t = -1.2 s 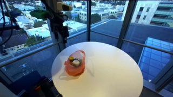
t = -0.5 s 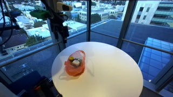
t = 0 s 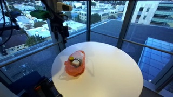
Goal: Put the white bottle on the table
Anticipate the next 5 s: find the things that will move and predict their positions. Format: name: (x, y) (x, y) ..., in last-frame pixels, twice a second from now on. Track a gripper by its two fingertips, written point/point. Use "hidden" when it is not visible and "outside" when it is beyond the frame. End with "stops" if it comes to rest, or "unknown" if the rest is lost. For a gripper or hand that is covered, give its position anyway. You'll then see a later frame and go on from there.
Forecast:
white bottle: (81, 63) (81, 63) (81, 63) (81, 63) (81, 63) (81, 63) (81, 63) (81, 63) (81, 62) (81, 62) (84, 60)
gripper: (65, 44)/(57, 40) (67, 45)/(60, 41) (74, 48)/(67, 44) (79, 55)/(73, 50) (81, 59)/(75, 54) (82, 59)/(76, 54) (84, 61)/(77, 56) (84, 60)/(78, 56) (83, 61)/(78, 57) (83, 60)/(80, 58) (85, 57)/(81, 55)

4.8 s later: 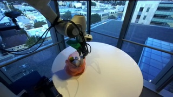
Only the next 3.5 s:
white bottle: (82, 61) (87, 59) (90, 62) (91, 69) (90, 75) (88, 76) stops
gripper: (84, 59)/(80, 56) (88, 55)/(84, 52) (95, 59)/(91, 55) (96, 68)/(93, 64) (93, 72)/(90, 68) (91, 74)/(88, 70) (91, 73)/(85, 66) (83, 67)/(77, 60)

